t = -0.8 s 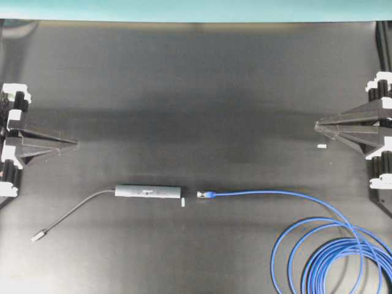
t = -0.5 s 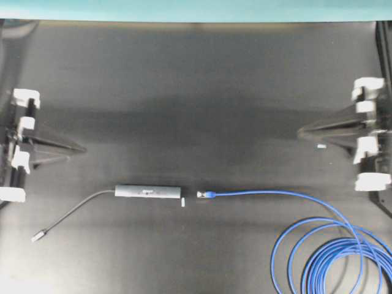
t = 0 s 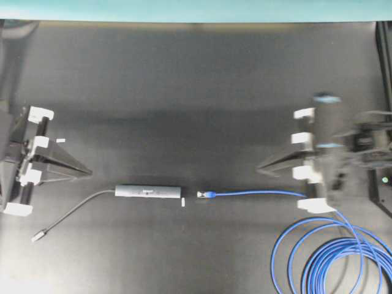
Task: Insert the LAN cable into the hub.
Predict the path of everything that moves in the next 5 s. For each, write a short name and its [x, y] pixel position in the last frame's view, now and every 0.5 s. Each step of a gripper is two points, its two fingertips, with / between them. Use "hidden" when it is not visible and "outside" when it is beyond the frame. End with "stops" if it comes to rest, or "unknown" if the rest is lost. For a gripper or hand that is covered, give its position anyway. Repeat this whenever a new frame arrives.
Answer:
silver USB hub: [148, 192] [148, 192] [148, 192] [148, 192] [148, 192] [148, 192] [152, 196] [150, 198] [143, 198] [141, 200] [146, 197]
robot's left gripper: [101, 168]/[100, 172] [120, 177]/[119, 182] [144, 170]/[138, 208] [144, 165]/[141, 200] [150, 167]/[147, 200] [154, 178]/[152, 204] [160, 190]/[159, 204] [159, 184]/[157, 199] [155, 188]/[154, 203] [152, 189]/[151, 204] [159, 189]/[158, 203]
robot's right gripper: [257, 169]/[257, 163] [235, 188]/[235, 157] [222, 194]/[221, 154] [216, 197]/[214, 156] [214, 197]/[214, 157] [216, 201]/[216, 161] [223, 205]/[223, 166] [213, 213]/[212, 176] [207, 213]/[207, 181] [212, 201]/[212, 192] [196, 203]/[196, 193]

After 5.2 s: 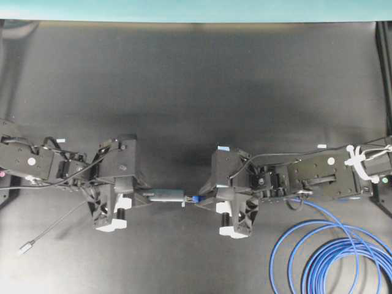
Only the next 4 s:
robot's left gripper: [162, 185]/[161, 200] [163, 186]/[163, 201] [166, 188]/[165, 203] [167, 187]/[166, 202] [172, 184]/[171, 198] [178, 187]/[177, 202] [177, 188]/[176, 202] [187, 187]/[186, 202] [184, 185]/[183, 200]
robot's right gripper: [193, 204]/[194, 193] [193, 204]/[194, 193] [194, 201]/[195, 191] [193, 202]/[193, 192] [192, 203]/[193, 193] [189, 204]/[190, 194] [181, 201]/[181, 191] [187, 200]/[187, 190] [187, 200]/[187, 190]

